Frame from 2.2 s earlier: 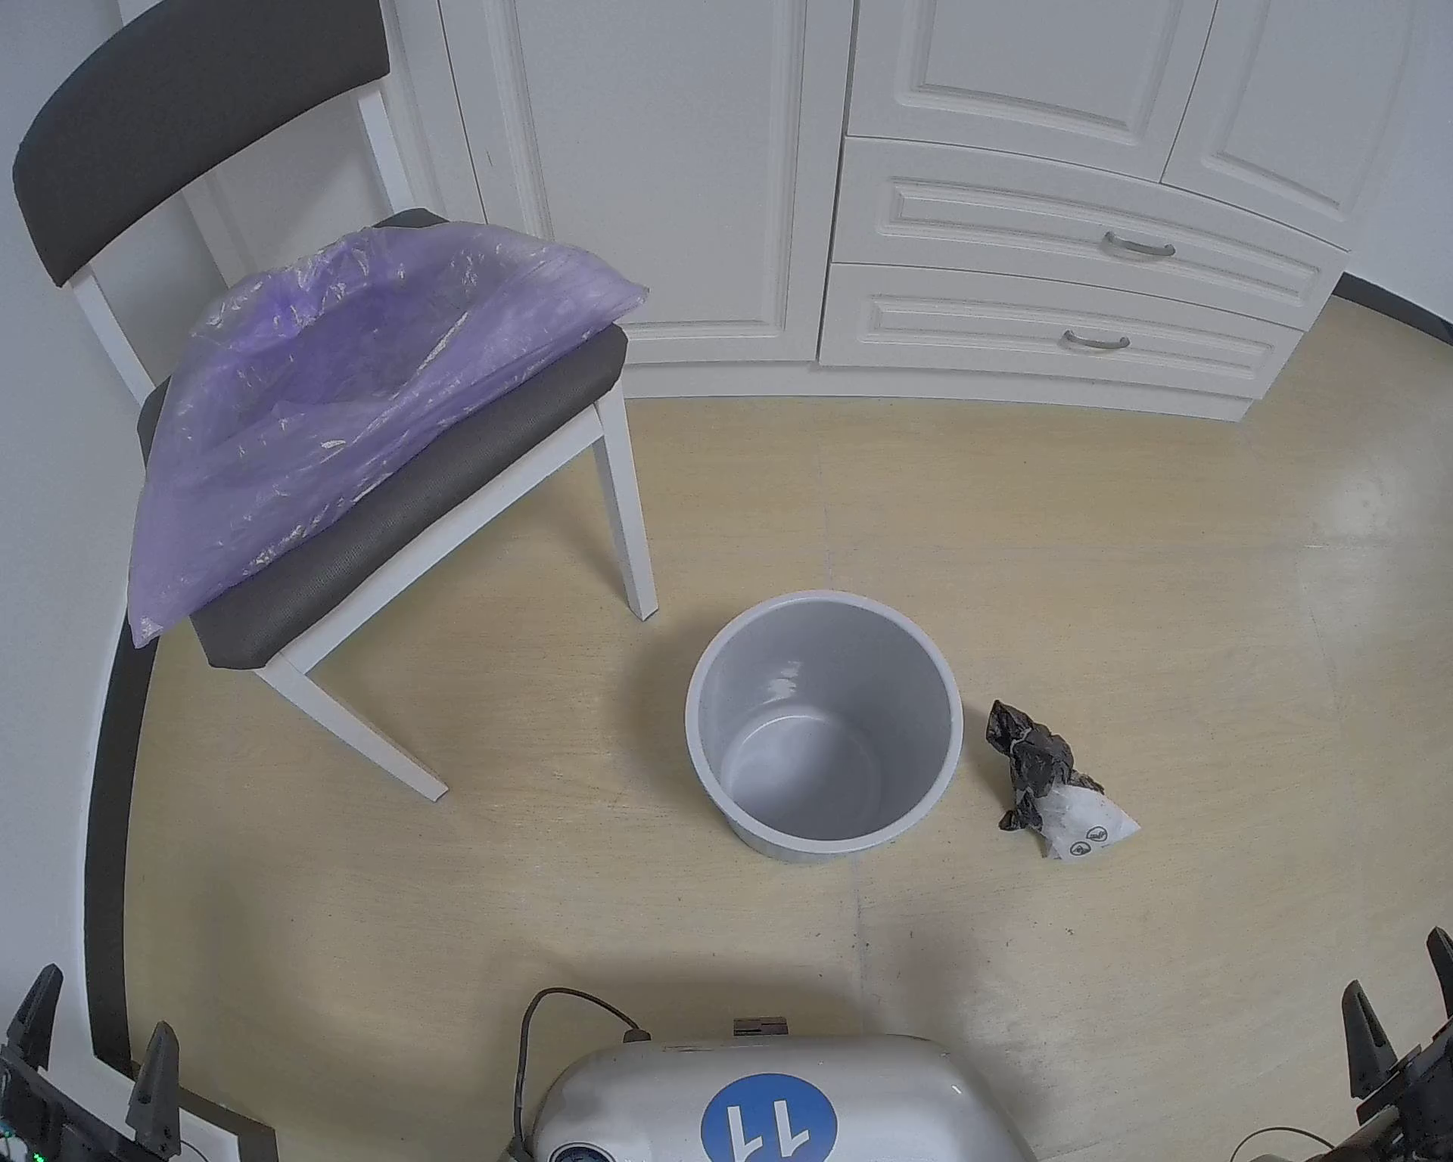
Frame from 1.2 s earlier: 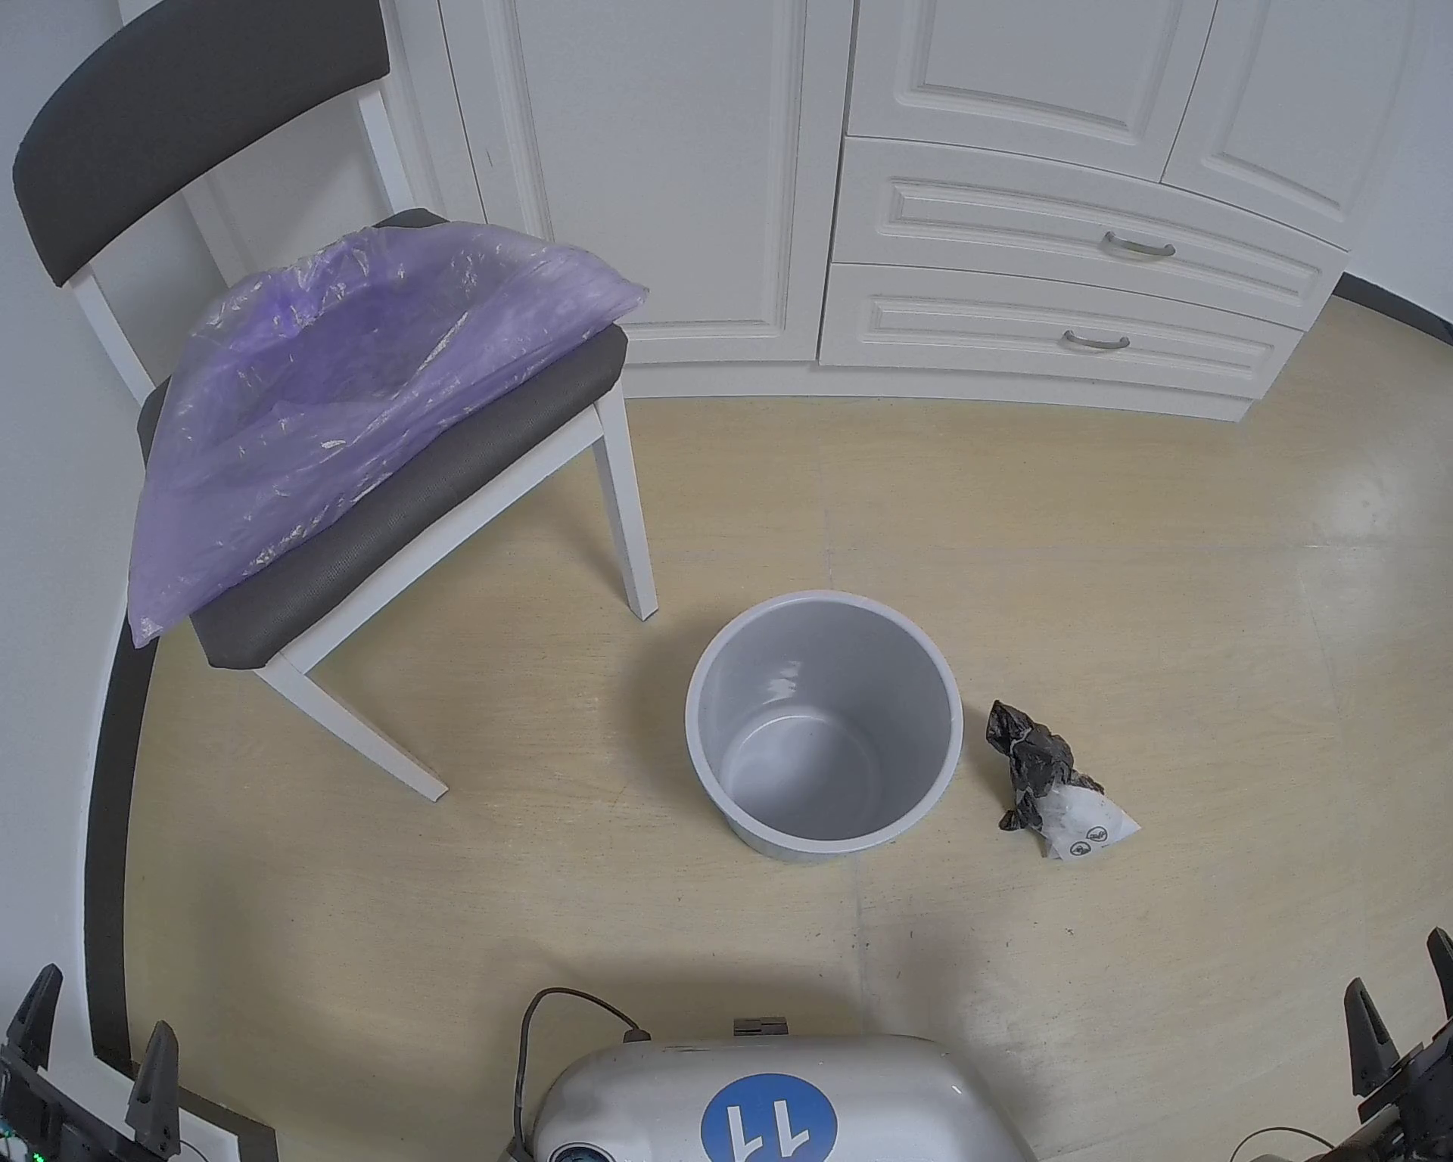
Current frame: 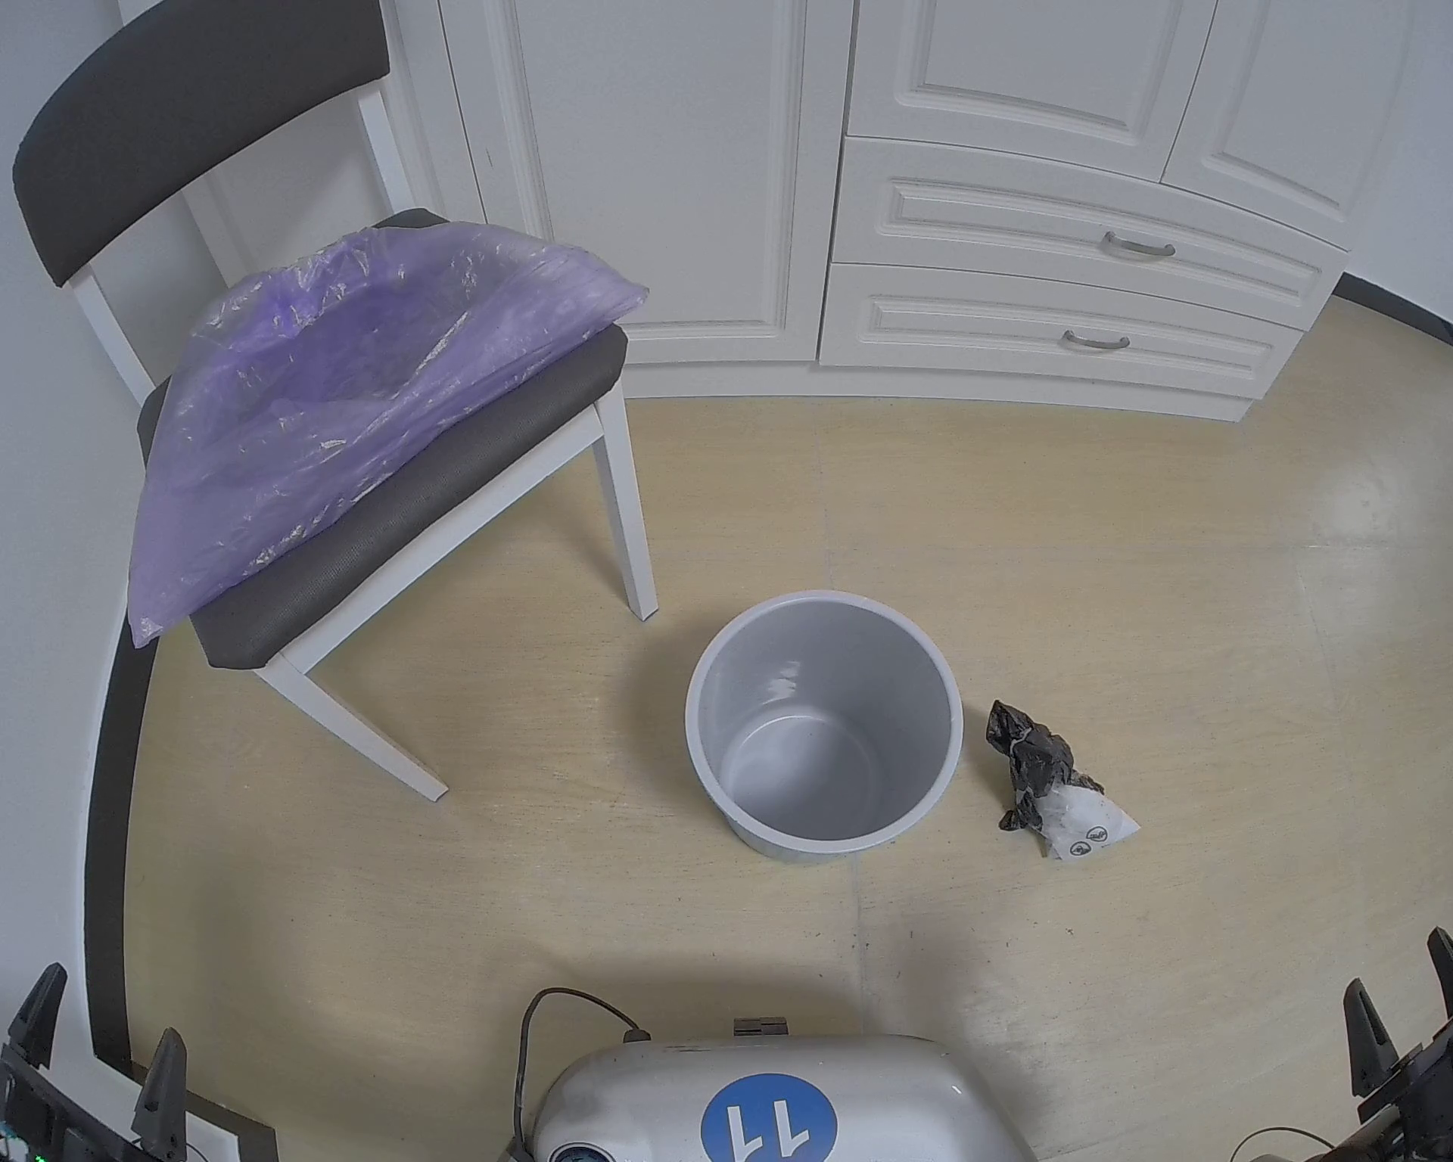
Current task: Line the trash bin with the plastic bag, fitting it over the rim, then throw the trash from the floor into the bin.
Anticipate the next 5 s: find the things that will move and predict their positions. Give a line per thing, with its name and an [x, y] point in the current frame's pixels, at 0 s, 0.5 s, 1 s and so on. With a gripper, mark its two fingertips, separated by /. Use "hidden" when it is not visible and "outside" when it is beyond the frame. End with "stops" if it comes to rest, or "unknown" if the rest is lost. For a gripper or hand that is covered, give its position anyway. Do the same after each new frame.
robot's left gripper: [66, 975]/[177, 1037] [66, 976]/[175, 1035] [66, 975]/[175, 1035] [66, 975]/[177, 1036] [58, 966]/[163, 1025] outside/[66, 878] [67, 651]/[180, 699] [74, 605]/[177, 653] [73, 545]/[171, 578] [46, 471]/[141, 459] [72, 522]/[168, 512]
robot's right gripper: [1355, 986]/[1432, 937] [1354, 987]/[1432, 937] [1354, 987]/[1432, 937] [1354, 986]/[1432, 937] [1414, 934]/outside [1424, 861]/outside [1410, 712]/outside [1393, 688]/outside [1394, 685]/outside [1415, 661]/outside [1419, 660]/outside

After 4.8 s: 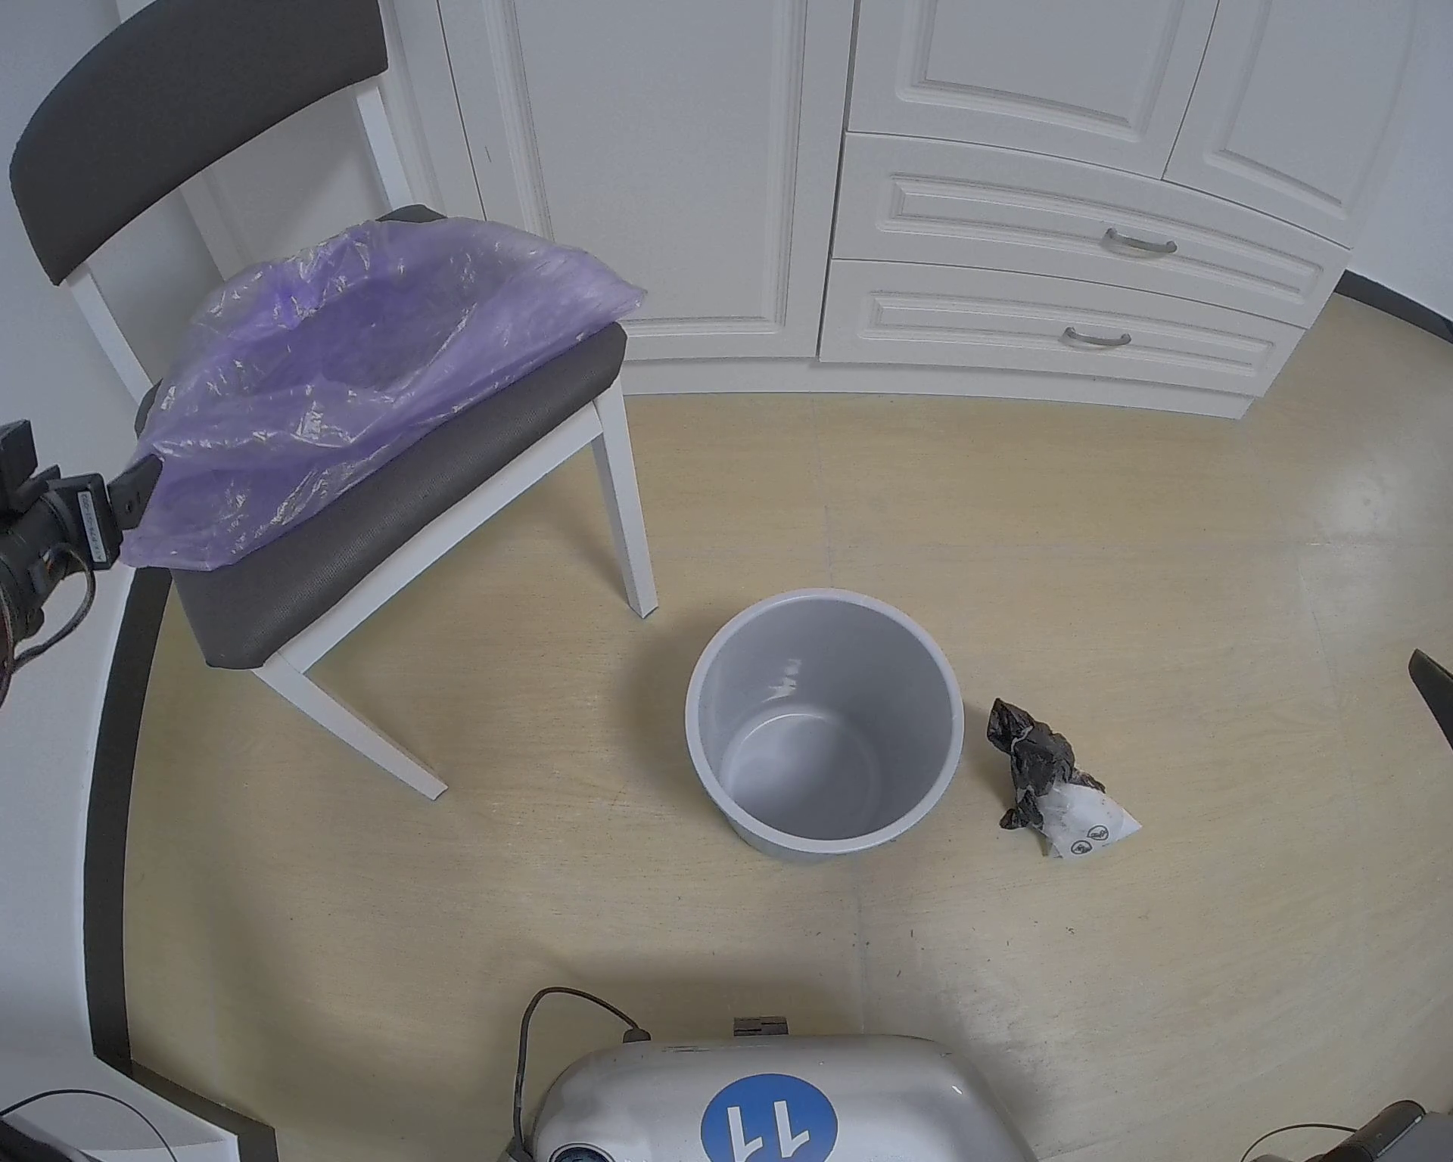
purple plastic bag: [354, 370] [354, 375] [354, 375] [370, 378] [386, 381] [421, 374] [467, 368] [497, 398] [542, 438] [579, 471] [617, 504]
robot's left gripper: [58, 482]/[154, 467] [85, 555]/[179, 547] [86, 524]/[178, 511] [128, 529]/[140, 528] [163, 517]/[168, 516] [304, 444]/[311, 443] [352, 379]/[360, 376] [388, 419]/[397, 417] [470, 447]/[480, 447] [519, 478]/[530, 479] [543, 476]/[556, 477]
robot's right gripper: [1418, 659]/outside [1418, 661]/outside [1418, 661]/outside [1417, 664]/outside [1396, 693]/outside [1384, 643]/[1447, 624] [1264, 561]/[1337, 571] [1175, 609]/[1261, 613] [1137, 642]/[1229, 638] [1117, 667]/[1211, 658] [1089, 683]/[1185, 669]

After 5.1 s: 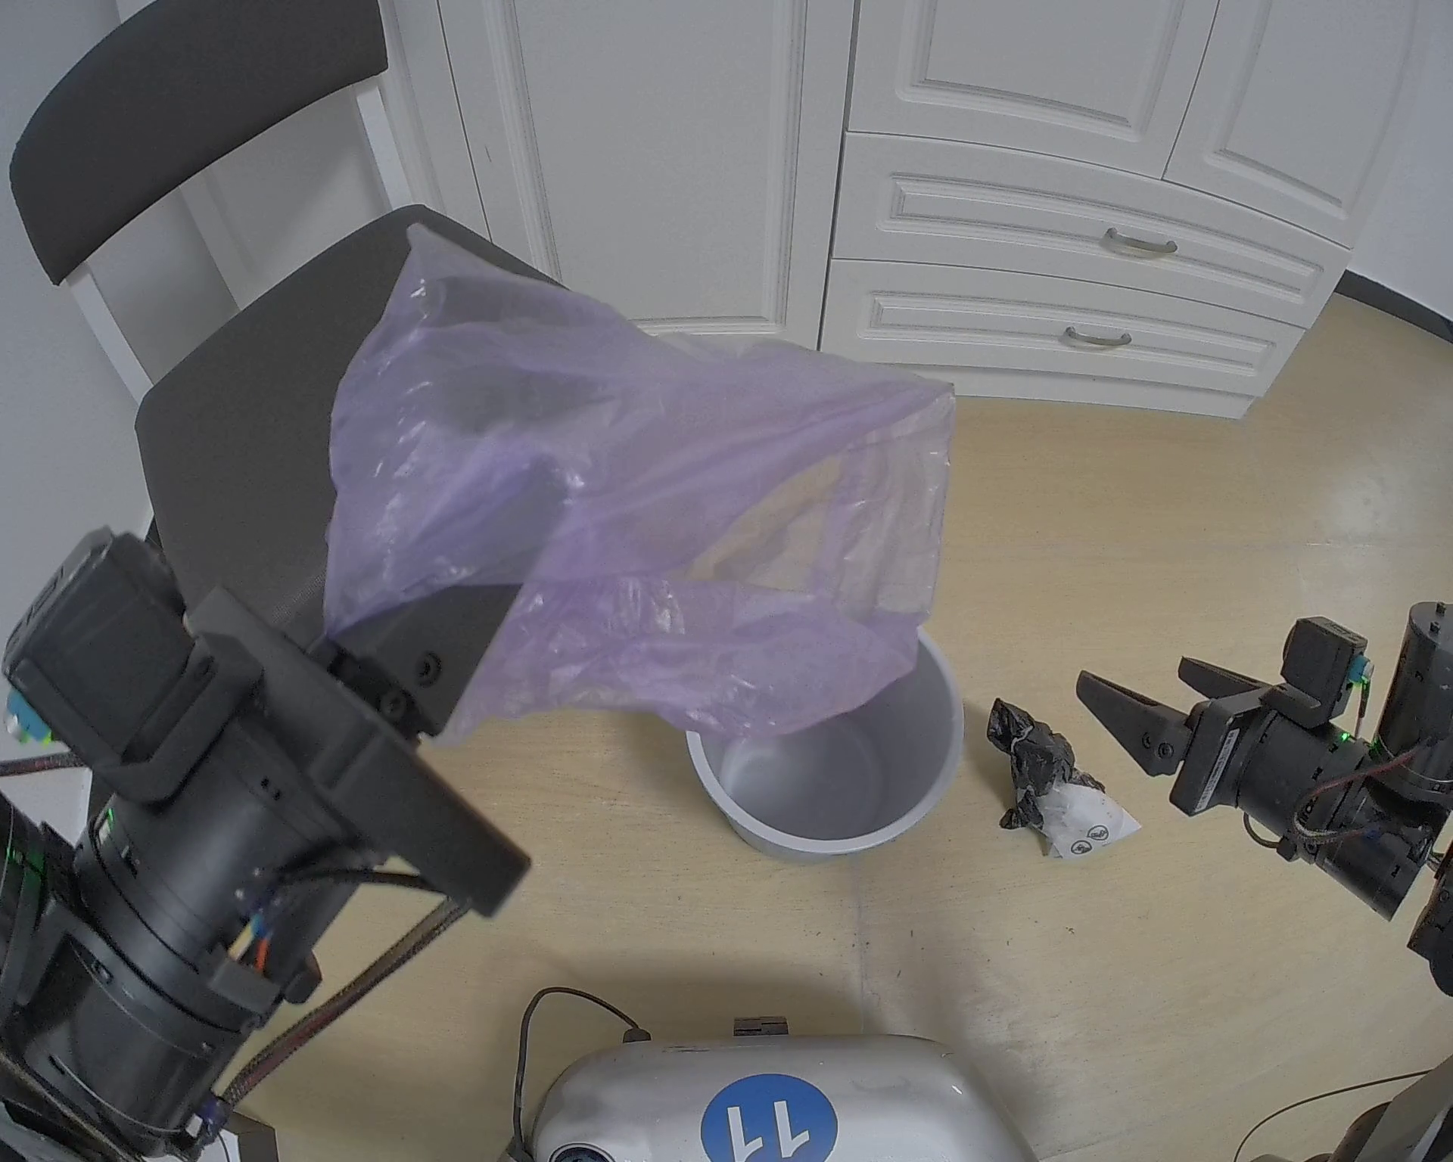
purple plastic bag: [624, 511] [670, 654] [647, 726] [584, 690] [555, 648] [527, 606] [505, 570] [483, 533] [469, 505] [485, 510] [521, 524]
robot's left gripper: [549, 488]/[562, 490] [566, 641]/[578, 651] [494, 591]/[503, 603] [394, 463]/[398, 469] [305, 408]/[305, 413] [320, 423]/[319, 428] [286, 307]/[282, 305] [242, 184]/[235, 176] [248, 191]/[240, 182] [266, 207]/[258, 199] [284, 219]/[277, 211]
robot's right gripper: [1085, 683]/[1182, 668] [1086, 656]/[1179, 652] [1063, 770]/[1157, 743] [1068, 817]/[1155, 781] [1080, 820]/[1168, 784] [1073, 818]/[1154, 779] [1016, 770]/[1090, 737] [962, 836]/[1036, 799] [949, 818]/[1024, 784] [953, 759]/[1033, 745] [962, 708]/[1038, 707]

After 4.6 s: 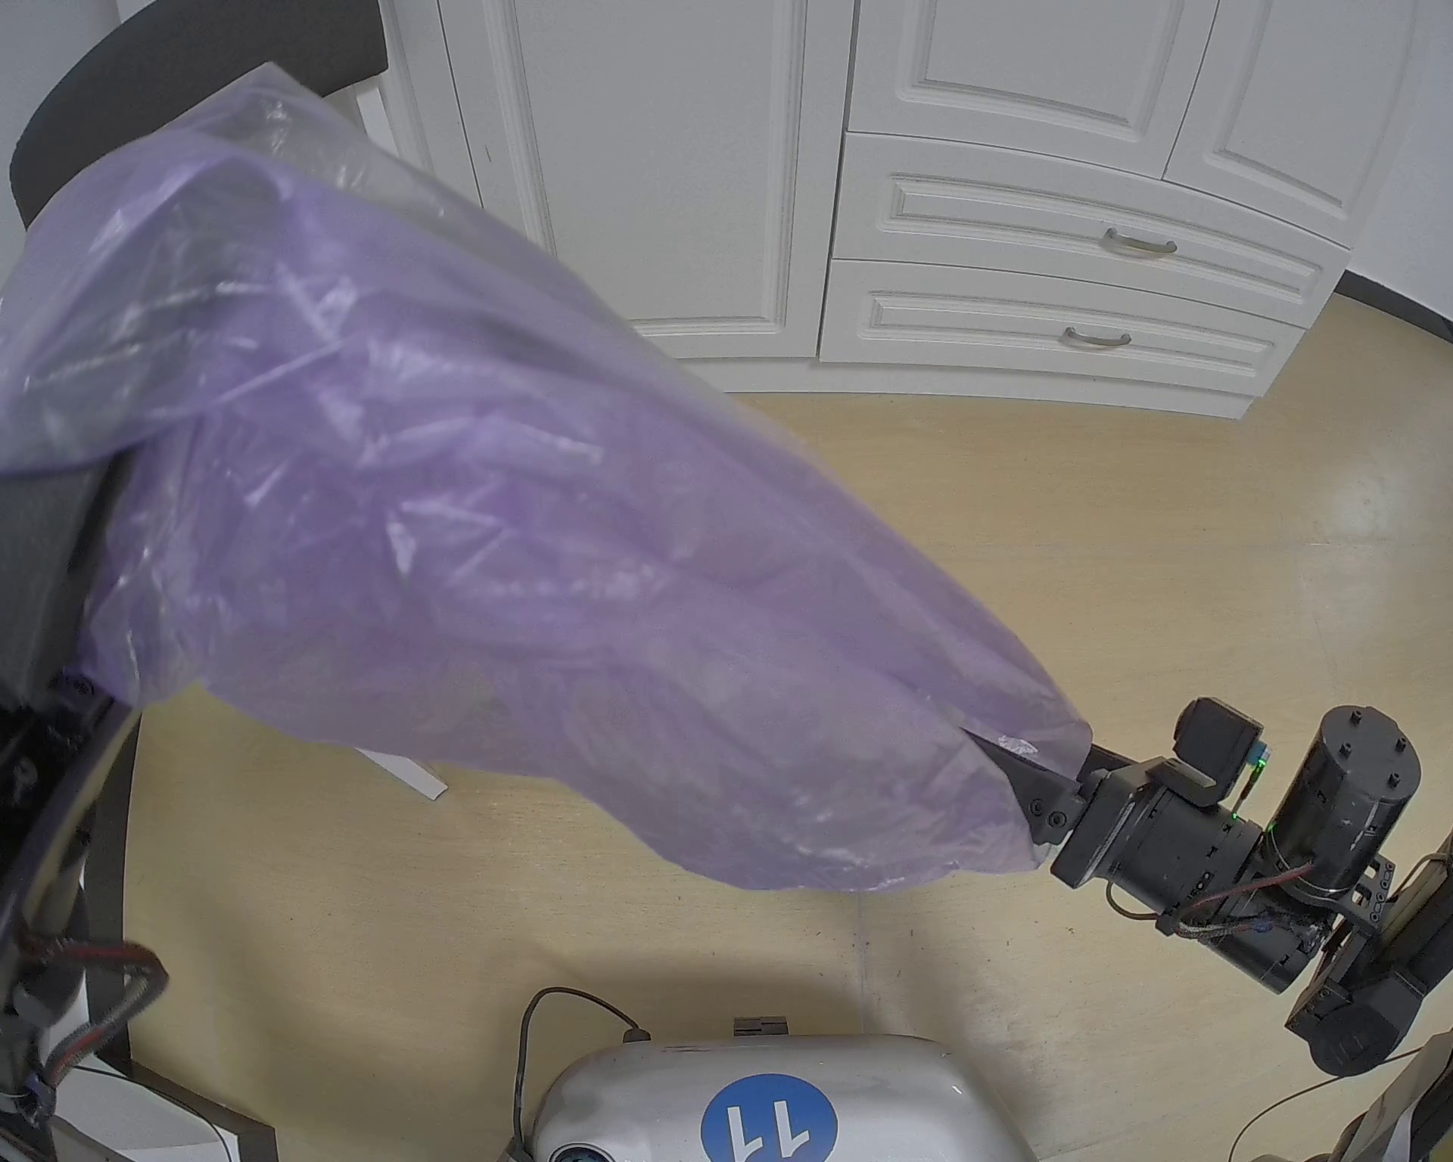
purple plastic bag: [488, 511] [529, 527] [569, 543] [635, 563] [796, 603] [915, 664] [909, 738] [878, 753] [878, 745] [904, 742] [916, 742]
robot's left gripper: [267, 208]/[259, 199] [289, 222]/[282, 214] [316, 244]/[310, 237] [484, 373]/[490, 371] [591, 535]/[601, 537] [608, 672]/[617, 674] [592, 708]/[599, 710] [567, 685]/[574, 687] [557, 679]/[563, 681] [644, 715]/[651, 719] [727, 759]/[735, 763]
robot's right gripper: [953, 740]/[1031, 732] [964, 708]/[1040, 707] [1001, 720]/[1005, 720] [1060, 628]/[1064, 629] [1133, 626]/[1138, 629] [1257, 582]/[1262, 583] [1278, 743]/[1283, 739] [1290, 776]/[1295, 772] [1290, 784]/[1295, 779] [1278, 710]/[1283, 706] [1177, 696]/[1183, 692]

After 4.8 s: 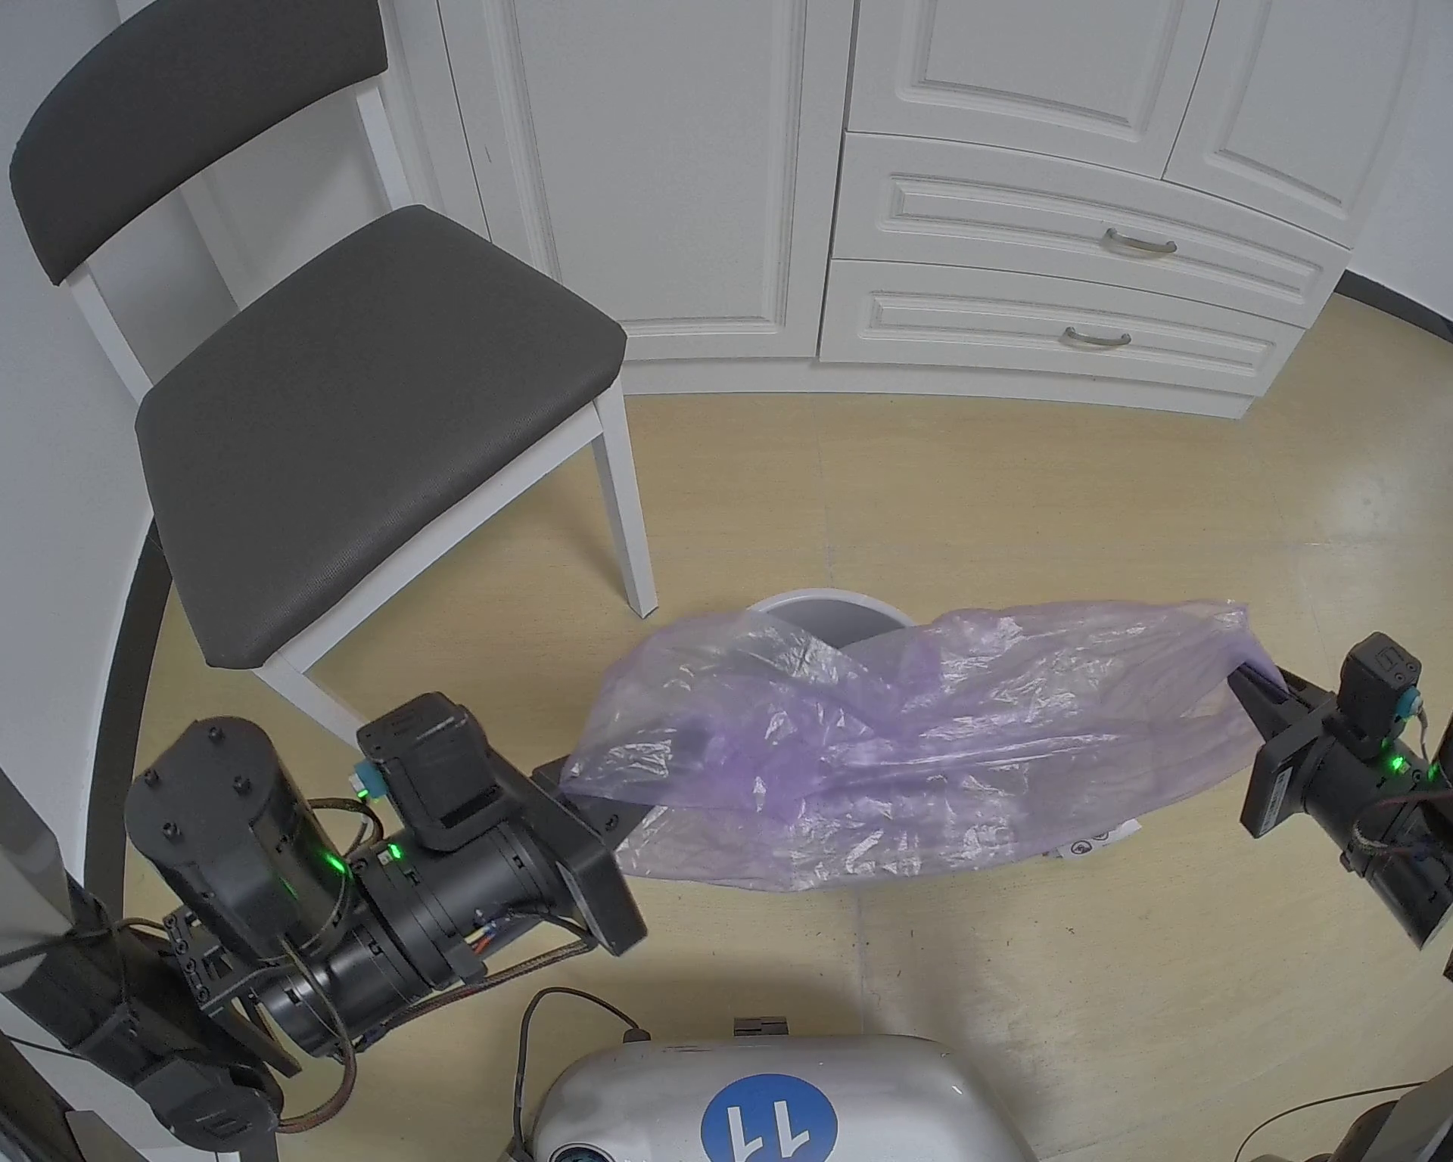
purple plastic bag: [919, 740] [912, 744] [904, 749] [847, 738] [790, 726] [783, 724] [792, 726] [825, 730] [857, 734] [890, 738] [879, 734]
robot's left gripper: [693, 734]/[701, 738] [780, 786]/[788, 790] [807, 763]/[815, 765] [745, 729]/[751, 728] [710, 693]/[716, 691] [690, 670]/[695, 668] [708, 683]/[713, 681] [807, 682]/[813, 680] [857, 693]/[862, 691] [843, 707]/[847, 706] [825, 701]/[829, 700]
robot's right gripper: [1233, 668]/[1239, 665] [1090, 758]/[1096, 754] [1005, 749]/[1011, 746] [903, 779]/[908, 777] [841, 669]/[846, 670] [852, 659]/[856, 661] [895, 658]/[899, 659] [1000, 705]/[1004, 703] [1059, 748]/[1063, 745] [1064, 741]/[1068, 738] [1053, 728]/[1057, 725]

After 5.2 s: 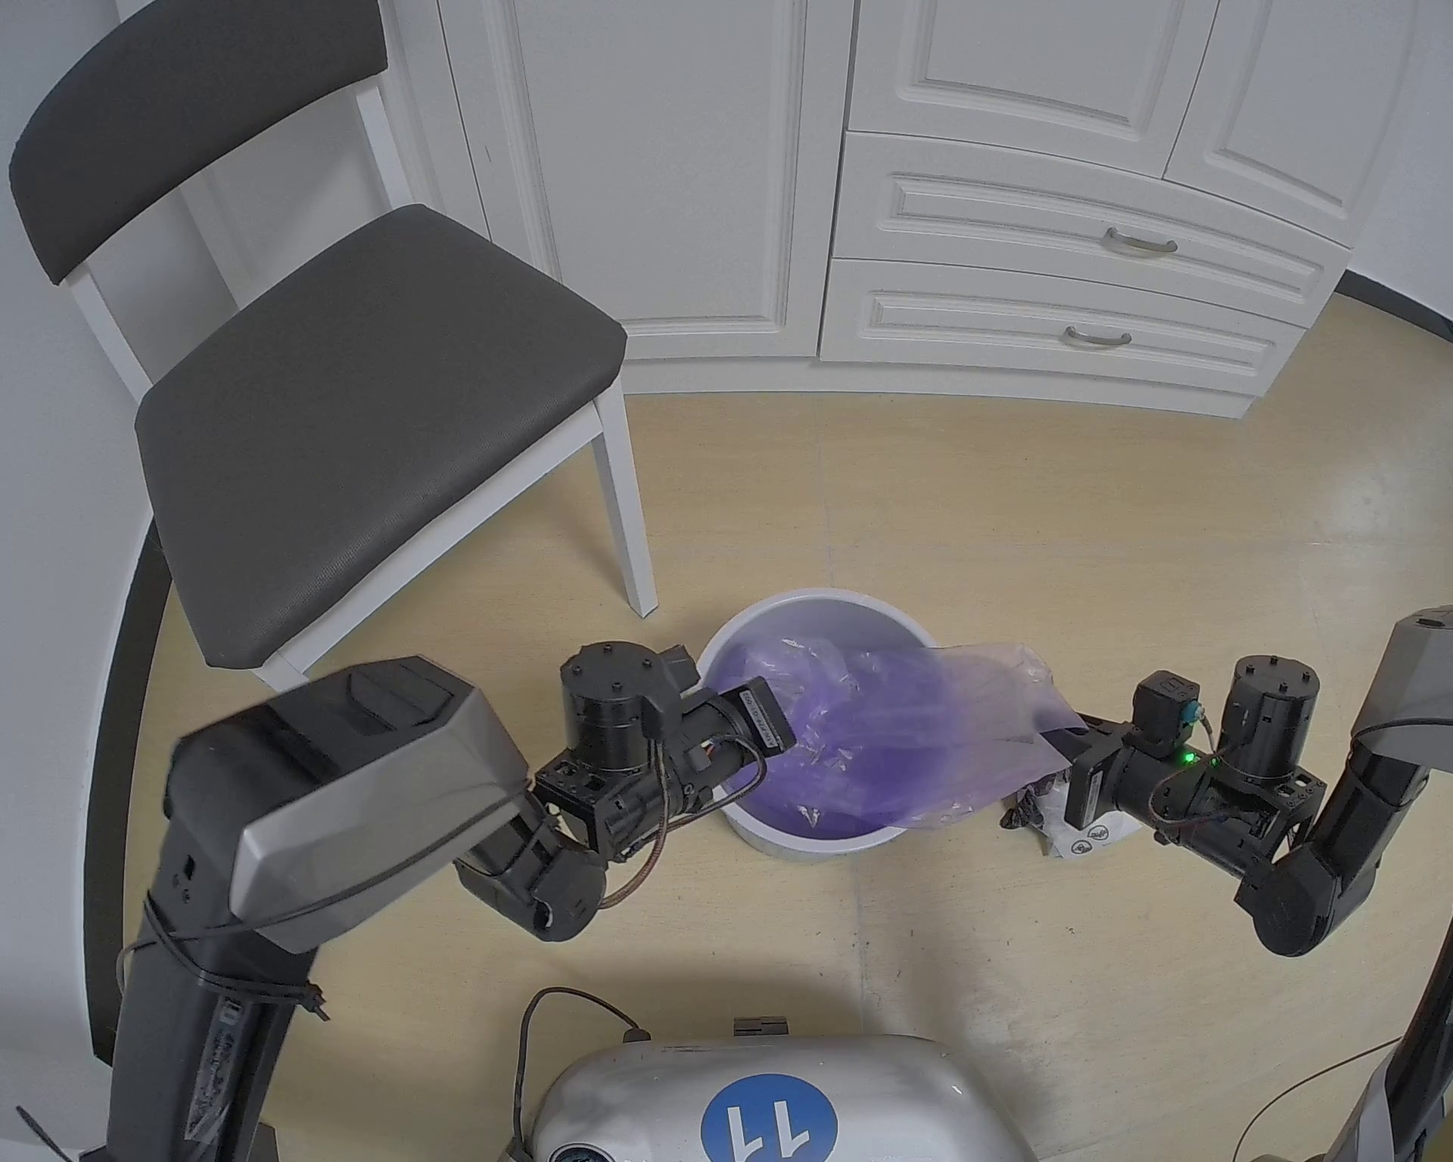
purple plastic bag: [874, 733] [849, 716] [835, 713] [841, 731] [846, 751] [845, 768] [839, 771] [831, 763] [825, 762] [823, 772] [821, 776]
robot's left gripper: [798, 687]/[802, 686] [686, 666]/[691, 665] [624, 680]/[630, 680] [608, 699]/[613, 699] [594, 749]/[600, 750] [573, 801]/[578, 803] [577, 815]/[582, 817] [607, 811]/[612, 813] [648, 757]/[653, 757] [646, 781]/[651, 782] [643, 767]/[648, 768]
robot's right gripper: [1038, 720]/[1042, 717] [1016, 662]/[1021, 661] [1072, 660]/[1077, 659] [1099, 719]/[1103, 716] [1104, 753]/[1108, 750] [1109, 777]/[1113, 774] [1104, 795]/[1108, 791] [1071, 812]/[1075, 808] [1052, 801]/[1056, 797] [1048, 816]/[1052, 813] [1006, 845]/[1078, 780]

